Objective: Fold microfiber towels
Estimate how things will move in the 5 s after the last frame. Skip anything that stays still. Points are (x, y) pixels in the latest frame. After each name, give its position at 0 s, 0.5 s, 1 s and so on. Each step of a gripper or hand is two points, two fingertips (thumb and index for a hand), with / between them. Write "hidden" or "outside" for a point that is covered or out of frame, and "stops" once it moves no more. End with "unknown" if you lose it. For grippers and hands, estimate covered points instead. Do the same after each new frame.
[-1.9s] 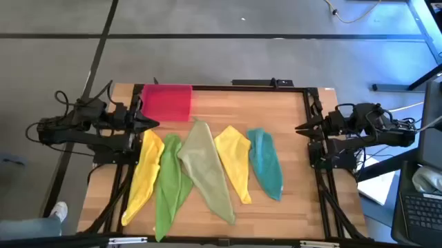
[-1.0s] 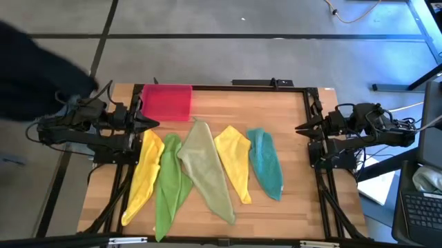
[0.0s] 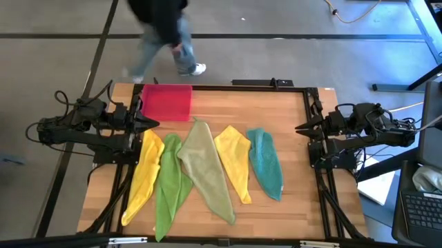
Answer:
hand on the right: (180, 48)/(176, 52) (259, 34)/(254, 39) (291, 49)/(286, 53) (401, 81)/(395, 85) outside outside outside outside outside outside outside
robot's left gripper: (161, 124)/(161, 124) (161, 124)/(161, 124) (161, 120)/(161, 120) (158, 102)/(158, 102) (195, 103)/(195, 103) (201, 97)/(201, 97) (202, 102)/(202, 102) (202, 107)/(202, 107) (202, 109)/(202, 109) (202, 114)/(202, 114) (206, 114)/(206, 114)
robot's right gripper: (294, 132)/(294, 129) (295, 130)/(294, 126) (280, 133)/(280, 131) (257, 145)/(258, 144) (258, 137)/(259, 136) (261, 136)/(263, 134) (259, 129)/(264, 126) (258, 133)/(262, 130) (255, 133)/(258, 130) (258, 131)/(261, 127) (259, 137)/(262, 135)

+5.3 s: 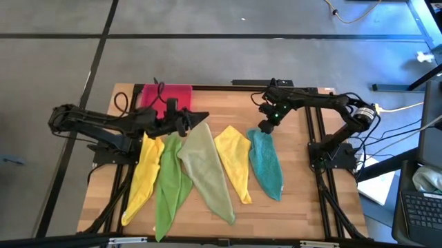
teal towel: (265, 163) (265, 163) (265, 163) (265, 163) (265, 165) (263, 164) (256, 159) (254, 161) (247, 164) (245, 165) (246, 168)
robot's left gripper: (209, 113)/(209, 113) (209, 108)/(209, 108) (217, 105)/(217, 105) (242, 113)/(242, 113) (246, 120)/(247, 122) (246, 122)/(245, 128) (248, 121)/(246, 128) (243, 125)/(238, 134) (244, 135)/(238, 144) (247, 136)/(241, 145) (242, 142)/(241, 143)
robot's right gripper: (262, 133)/(265, 130) (261, 131)/(264, 127) (261, 137)/(265, 133) (262, 136)/(262, 136) (263, 136)/(263, 136) (257, 141)/(257, 140) (253, 142)/(253, 142) (251, 150)/(251, 150) (251, 153)/(251, 152) (250, 156)/(250, 156) (251, 157)/(251, 156)

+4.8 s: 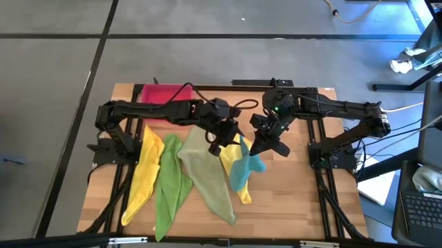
teal towel: (246, 167) (246, 169) (239, 152) (231, 150) (221, 146) (209, 158) (208, 167) (209, 170) (211, 174) (215, 172) (208, 179)
robot's left gripper: (244, 137)/(240, 143) (238, 138)/(238, 138) (230, 128)/(230, 128) (224, 125)/(224, 125) (209, 129)/(209, 129) (204, 142)/(204, 142) (200, 158)/(200, 158) (203, 156)/(203, 156) (207, 157)/(207, 157) (202, 156)/(202, 156) (193, 167)/(193, 167)
robot's right gripper: (250, 156)/(250, 156) (252, 157)/(252, 157) (244, 144)/(244, 144) (240, 141)/(239, 137) (224, 119)/(223, 114) (213, 147)/(211, 143) (212, 144)/(209, 139) (204, 155)/(201, 150) (207, 164)/(202, 157) (208, 161)/(206, 158) (207, 150)/(204, 144)

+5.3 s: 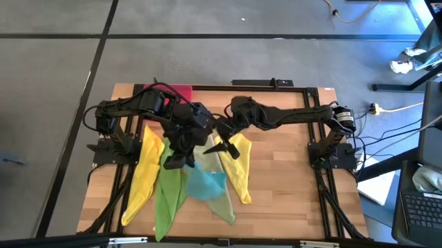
teal towel: (204, 183) (211, 168) (211, 167) (207, 174) (208, 170) (226, 114) (244, 120) (251, 139) (251, 143) (253, 144) (254, 145)
robot's left gripper: (193, 166)/(193, 166) (206, 154)/(206, 154) (198, 156)/(198, 156) (198, 156)/(198, 156) (200, 151)/(200, 151) (210, 102)/(210, 102) (222, 129)/(222, 129) (221, 153)/(221, 153) (221, 157)/(221, 157) stops
robot's right gripper: (203, 154)/(195, 142) (200, 161)/(193, 149) (208, 156)/(203, 149) (211, 165)/(206, 158) (211, 146)/(211, 145) (242, 98)/(242, 97) (259, 127)/(259, 127) (261, 164)/(261, 161) (264, 149)/(265, 140) (262, 146)/(264, 141) (263, 153)/(267, 149)

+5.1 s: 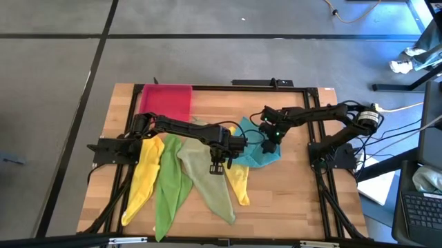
teal towel: (254, 145) (254, 146) (254, 145) (255, 147) (257, 150) (258, 147) (260, 148) (262, 150) (262, 151) stops
robot's left gripper: (220, 160)/(220, 160) (219, 160)/(219, 160) (218, 159)/(218, 159) (217, 162)/(217, 162) (218, 162)/(218, 162) (224, 146)/(224, 146) (228, 146)/(228, 146) (231, 154)/(231, 154) stops
robot's right gripper: (263, 154)/(266, 150) (268, 159)/(268, 158) (276, 161)/(276, 161) (278, 170)/(278, 169) (281, 178)/(281, 178) (283, 166)/(283, 165) (282, 167)/(282, 167) (279, 172)/(279, 172) (279, 178)/(280, 177) (276, 168)/(280, 164) (278, 172)/(283, 170)

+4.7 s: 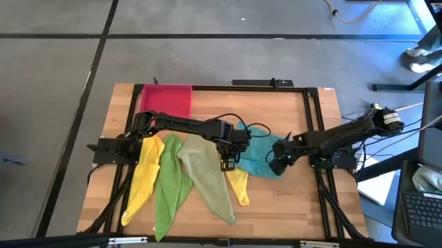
robot's right gripper: (276, 169)/(281, 166) (278, 171)/(283, 170) (273, 169)/(278, 168) (274, 168)/(276, 167) (275, 168)/(275, 167) (275, 169)/(275, 169) (281, 173)/(281, 173) (280, 177)/(280, 176) (277, 175)/(279, 173) (275, 170)/(277, 169) (281, 178)/(282, 177)

